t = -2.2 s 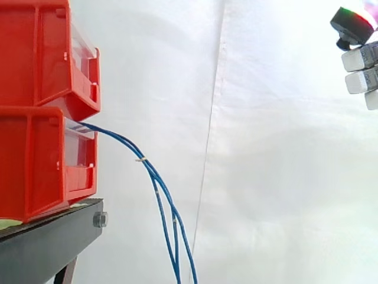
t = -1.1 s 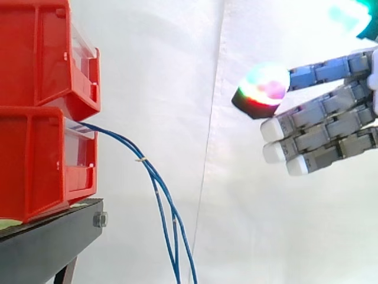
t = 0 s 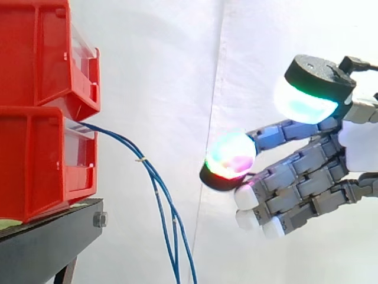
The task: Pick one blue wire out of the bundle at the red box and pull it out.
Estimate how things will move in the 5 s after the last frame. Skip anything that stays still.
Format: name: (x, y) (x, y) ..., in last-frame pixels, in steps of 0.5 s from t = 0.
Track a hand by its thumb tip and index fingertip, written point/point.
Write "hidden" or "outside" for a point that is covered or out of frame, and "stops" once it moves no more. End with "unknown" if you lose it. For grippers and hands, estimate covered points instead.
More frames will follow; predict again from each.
blue wire: (156, 177) (156, 177) (156, 178) (157, 178) (158, 179) (160, 179) (161, 180) (160, 181) (147, 184) (154, 185) (171, 180)
blue wire with tie: (162, 181) (162, 181) (162, 181) (161, 181) (162, 181) (167, 178) (171, 176) (168, 176) (150, 183) (156, 184) (174, 181)
blue wire: (154, 182) (154, 182) (152, 182) (151, 182) (151, 182) (156, 182) (161, 182) (158, 182) (141, 182) (147, 182) (168, 179)
five-fingered robot hand: (295, 105)/(228, 154) (269, 129)/(207, 181) (246, 127)/(183, 183) (222, 125)/(159, 185) (203, 125)/(142, 187) (201, 134)/(147, 186) (199, 141)/(151, 183) (194, 139)/(147, 179) (177, 170)/(132, 204) (170, 173)/(129, 199) (181, 168)/(146, 191)

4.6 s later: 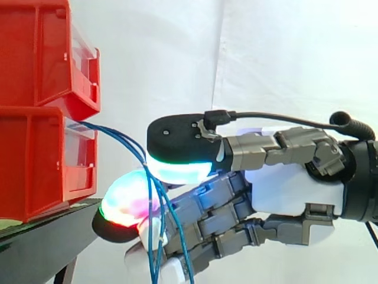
blue wire: (156, 185) (175, 179) (195, 164) (219, 130) (243, 102) (267, 96) (265, 92) (263, 90) (263, 92) stops
blue wire with tie: (158, 184) (178, 180) (202, 167) (236, 137) (247, 103) (236, 88) (253, 87) (259, 87) (259, 90) (261, 90) (262, 92)
blue wire: (149, 182) (173, 179) (195, 163) (219, 129) (242, 101) (265, 93) (164, 158) (157, 188) (142, 187) (137, 187) (136, 187)
five-fingered robot hand: (169, 172)/(129, 196) (184, 167)/(151, 189) (203, 151)/(173, 171) (232, 119)/(201, 140) (264, 94)/(229, 115) (288, 83)/(236, 106) (271, 67)/(244, 105) (269, 72)/(249, 104) (280, 59)/(249, 106) (274, 72)/(250, 106) (276, 63)/(252, 108)

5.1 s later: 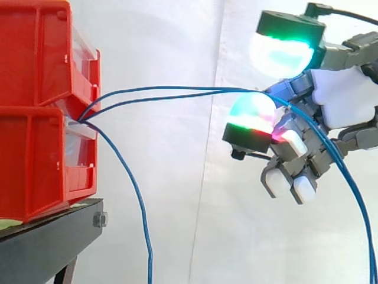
blue wire: (266, 95) (263, 91) (261, 90) (258, 85) (254, 84) (252, 85) (252, 88) (253, 90) (256, 91) stops
blue wire with tie: (262, 93) (259, 89) (257, 88) (254, 83) (250, 82) (248, 83) (248, 87) (250, 89) (252, 89) stops
five-fingered robot hand: (276, 60)/(253, 109) (273, 72)/(254, 106) (262, 57)/(252, 105) (266, 66)/(248, 98) (258, 44)/(247, 99) (258, 67)/(242, 99) (265, 53)/(242, 104) (266, 51)/(245, 106) (263, 58)/(248, 106) (260, 65)/(252, 107) (262, 69)/(255, 108)

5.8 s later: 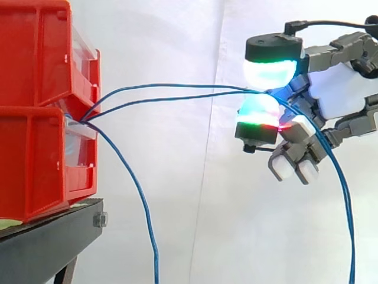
blue wire with tie: (252, 91) (251, 89) (250, 87) (249, 86) (250, 90) (253, 93) (254, 92) (245, 92) (242, 92) (245, 92) (247, 93)
five-fingered robot hand: (266, 76)/(259, 109) (266, 77)/(257, 106) (266, 77)/(255, 104) (262, 73)/(253, 104) (255, 68)/(249, 110) (260, 72)/(249, 111) (263, 71)/(252, 108) (273, 86)/(250, 109) (268, 63)/(249, 109) (274, 67)/(250, 108) (284, 80)/(251, 108)

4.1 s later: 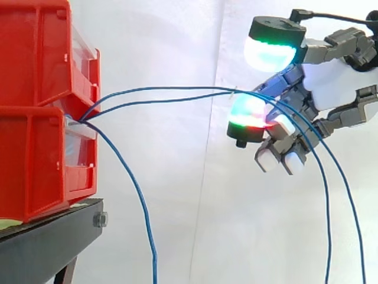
blue wire: (259, 95) (259, 93) (259, 91) (267, 90) (265, 91) (265, 91) (266, 89) (258, 97) (243, 112) (247, 122) (260, 128)
blue wire with tie: (242, 92) (245, 92) (248, 93) (178, 186) (172, 185) (169, 186) stops
five-fingered robot hand: (266, 57)/(249, 109) (276, 70)/(250, 108) (286, 83)/(252, 108) (263, 62)/(255, 105) (256, 61)/(254, 106) (261, 77)/(255, 105) (262, 75)/(255, 103) (270, 84)/(264, 110) (283, 101)/(280, 124) (284, 112)/(280, 135) (274, 118)/(269, 141)

